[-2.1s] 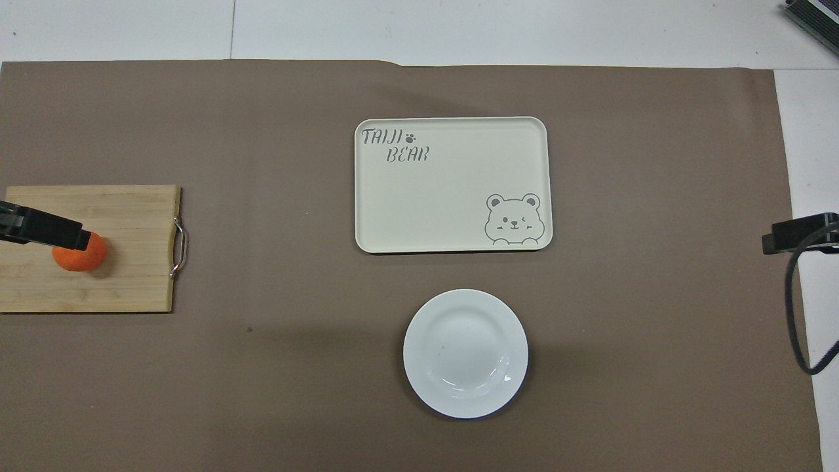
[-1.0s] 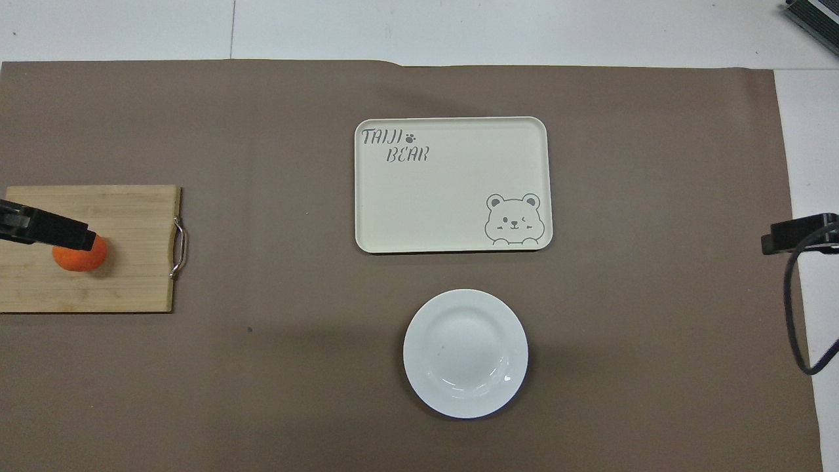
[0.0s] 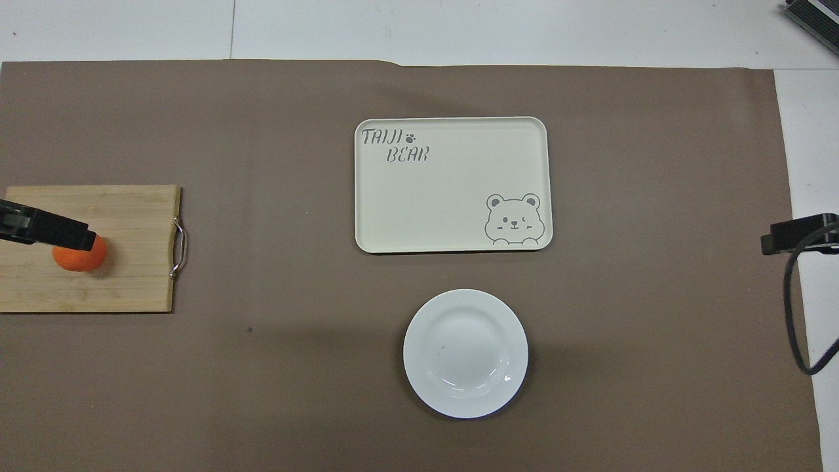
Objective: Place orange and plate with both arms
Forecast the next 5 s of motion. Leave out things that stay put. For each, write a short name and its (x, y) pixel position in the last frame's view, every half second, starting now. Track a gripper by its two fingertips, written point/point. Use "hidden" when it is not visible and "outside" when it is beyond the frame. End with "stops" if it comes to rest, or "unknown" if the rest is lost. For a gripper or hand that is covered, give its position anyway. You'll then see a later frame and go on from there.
robot's left gripper: (85, 239)/(9, 226) (85, 239)/(9, 226) (85, 239)/(9, 226) (85, 240)/(9, 226) (84, 241)/(9, 227) (60, 231)/outside (12, 203)/outside (52, 213)/outside (90, 225)/(39, 224) (101, 243)/(53, 243) (101, 248)/(61, 248)

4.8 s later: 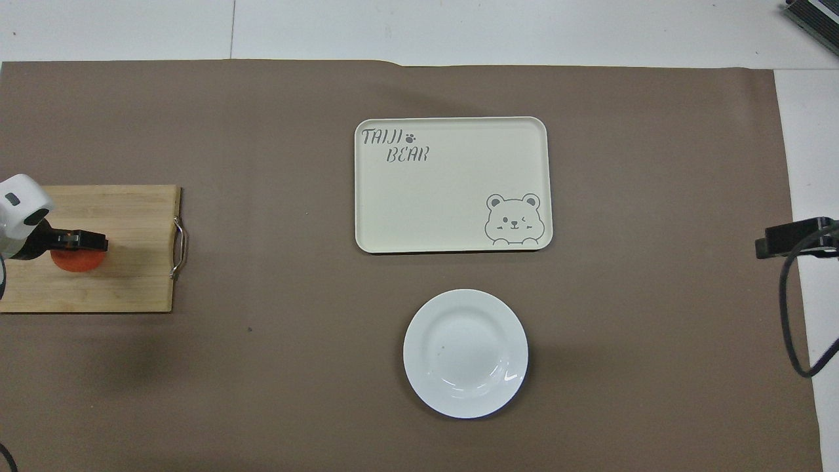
orange: (79, 252) (83, 250) (135, 234) (276, 261) hidden hidden hidden hidden (467, 349) stops
robot's left gripper: (102, 244)/(54, 244) (102, 248)/(62, 248) (157, 233)/(116, 229) (308, 248)/(267, 242) (436, 306)/(393, 301) (481, 344)/(440, 337) (486, 349)/(446, 343) (491, 351)/(442, 344) (481, 337)/(429, 331) (384, 287)/(330, 282) (225, 238)/(167, 226)
robot's right gripper: outside/(763, 249) outside/(763, 249) outside/(763, 249) (838, 253)/(763, 250) (838, 253)/(763, 250) (838, 253)/(762, 250) (838, 253)/(762, 250) (838, 253)/(762, 250) (832, 255)/(757, 252) (799, 261)/(731, 258) (744, 278)/(689, 278)

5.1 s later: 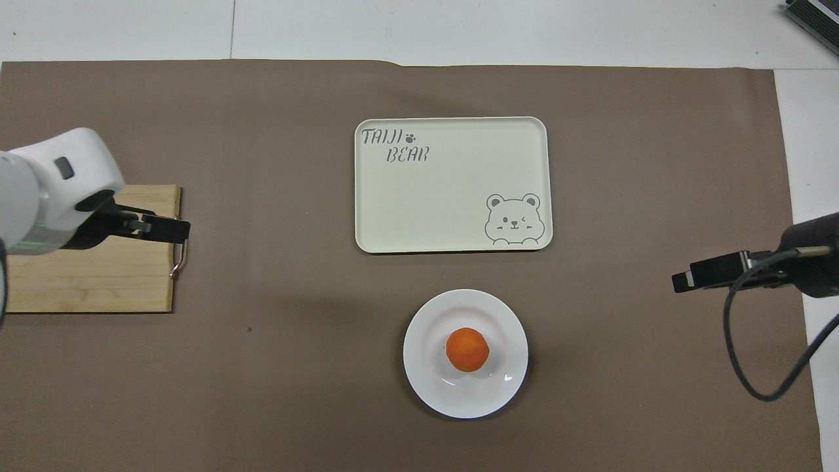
robot's left gripper: (182, 228)/(120, 215) (74, 212)/outside (70, 208)/outside (70, 232)/outside (69, 242)/outside (65, 240)/outside (65, 240)/outside (65, 240)/outside (68, 241)/outside (88, 254)/(13, 241) (90, 262)/(15, 249)
robot's right gripper: (726, 283)/(676, 284) (668, 286)/(631, 289) (623, 295)/(596, 301) (595, 308)/(571, 315) (578, 317)/(558, 325) (561, 327)/(546, 338) (551, 335)/(538, 347) (547, 340)/(533, 352) (543, 345)/(530, 356) (525, 341)/(509, 352) (520, 341)/(503, 352)

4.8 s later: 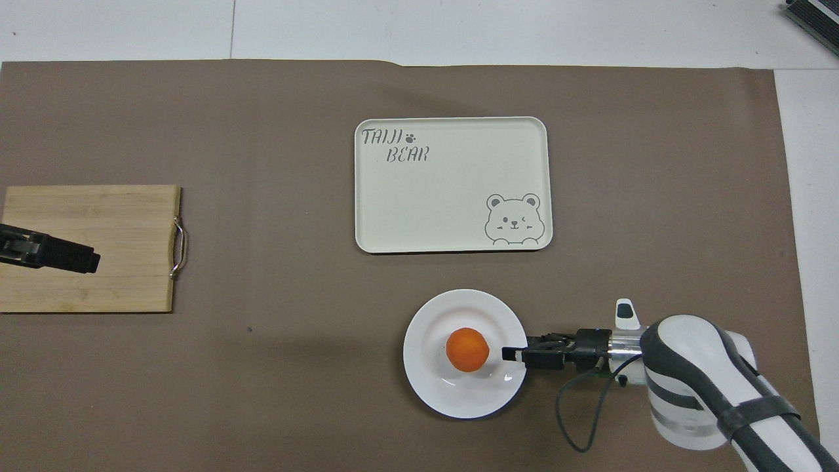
orange: (467, 349) (467, 349) (456, 347) (450, 352) (447, 376) (433, 376) (442, 372) (451, 356) (451, 333) (445, 250) (472, 183)
white plate: (465, 353) (465, 353) (460, 354) (457, 356) (456, 357) (454, 357) (453, 344) (449, 323) (461, 304) (475, 259) (482, 210)
robot's left gripper: (89, 262)/(15, 249) (90, 260)/(15, 248) (87, 256)/(11, 245) (92, 247)/(15, 234) (91, 237)/(13, 223) (89, 235)/(10, 222) (89, 234)/(10, 221) (81, 234)/(3, 222) stops
robot's right gripper: (519, 342)/(503, 352) (519, 341)/(503, 351) (512, 343)/(503, 348) (508, 344)/(504, 346) (507, 345)/(506, 346) (505, 344)/(505, 345) (507, 332)/(506, 333) (505, 314)/(504, 314) (518, 294)/(517, 294) (532, 253)/(531, 253) (536, 205)/(536, 205)

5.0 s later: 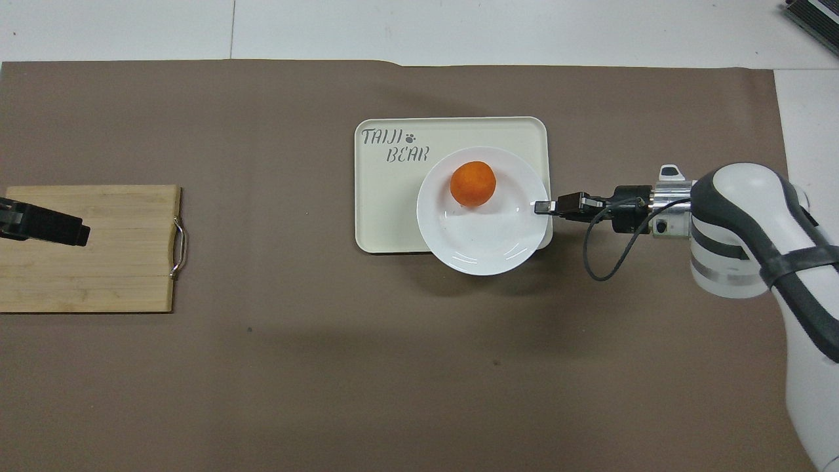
orange: (472, 184) (458, 159) (431, 160) (430, 163) (434, 164) stops
white plate: (482, 211) (475, 181) (452, 179) (448, 184) stops
robot's right gripper: (536, 207)/(536, 206) (527, 180)/(526, 180) (504, 179)/(503, 178) (500, 183)/(499, 182) (498, 185)/(496, 184) (514, 186)/(496, 177) (540, 178)/(515, 171) (593, 170)/(558, 170) (631, 180)/(586, 176) (686, 199)/(634, 191) (753, 219)/(694, 211)

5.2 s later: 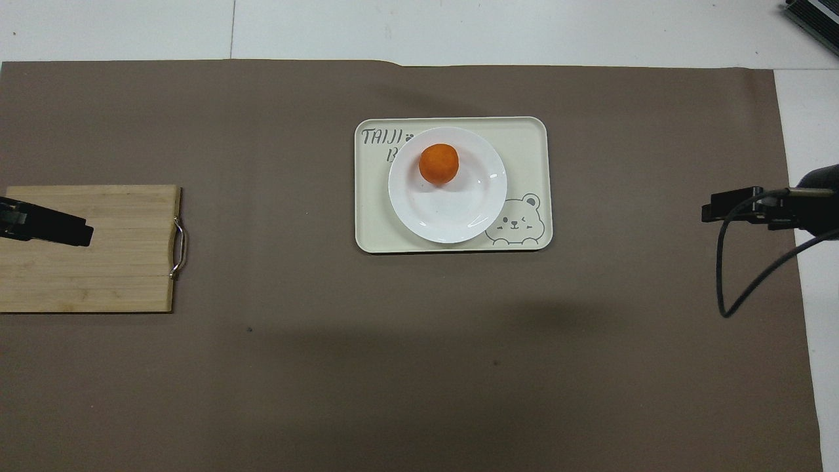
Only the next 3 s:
robot's left gripper: (82, 235)/(3, 222) (81, 235)/(2, 222) (81, 235)/(2, 222) (77, 247)/outside stops
robot's right gripper: (771, 221)/(708, 213) (826, 220)/(750, 219) (830, 226)/(753, 227) (823, 231)/(748, 233) outside/(775, 245) stops

